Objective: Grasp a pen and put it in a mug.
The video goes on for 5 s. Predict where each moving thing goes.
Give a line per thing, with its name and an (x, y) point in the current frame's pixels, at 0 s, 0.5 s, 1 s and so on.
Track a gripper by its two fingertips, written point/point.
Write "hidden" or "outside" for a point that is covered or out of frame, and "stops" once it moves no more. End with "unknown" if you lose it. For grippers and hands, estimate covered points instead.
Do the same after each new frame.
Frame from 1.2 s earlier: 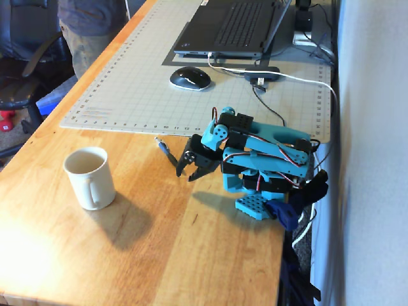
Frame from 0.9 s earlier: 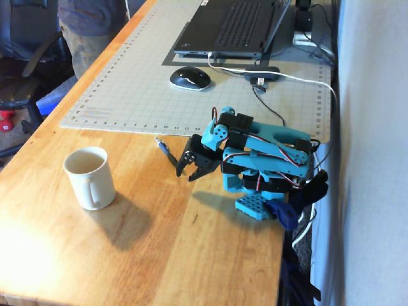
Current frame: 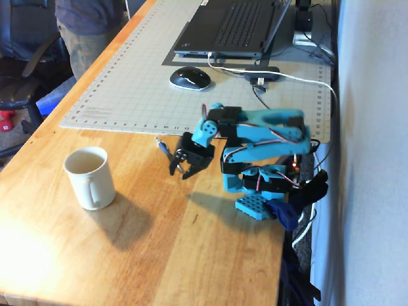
blue and black pen: (170, 156) (170, 156) (170, 156) (170, 156) (170, 156) (170, 156) (163, 144) (155, 133) (138, 125) (105, 124) (73, 123)
black robot gripper: (171, 175)/(182, 179) (165, 161)/(174, 159) (166, 156)/(173, 150) (164, 156)/(174, 149) (161, 157)/(174, 148) (163, 164)/(176, 154) (158, 152)/(167, 145) (152, 139)/(158, 136) (136, 132)/(140, 130) (106, 131)/(109, 130) (75, 131)/(79, 129)

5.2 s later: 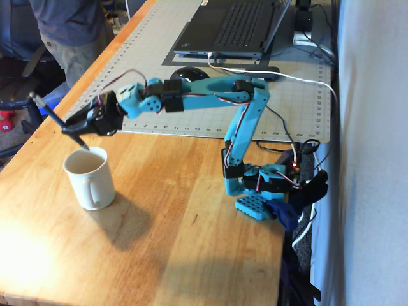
blue and black pen: (60, 122) (62, 138) (68, 150) (79, 157) (91, 163) (95, 165) stops
black robot gripper: (62, 131)/(66, 129) (65, 147)/(69, 145) (69, 155)/(73, 152) (74, 151)/(79, 146) (78, 147)/(85, 140) (86, 134)/(94, 136) (115, 142)/(127, 151) (143, 159)/(154, 166) (160, 169)/(168, 174) (179, 180)/(182, 183) (183, 182)/(187, 185)

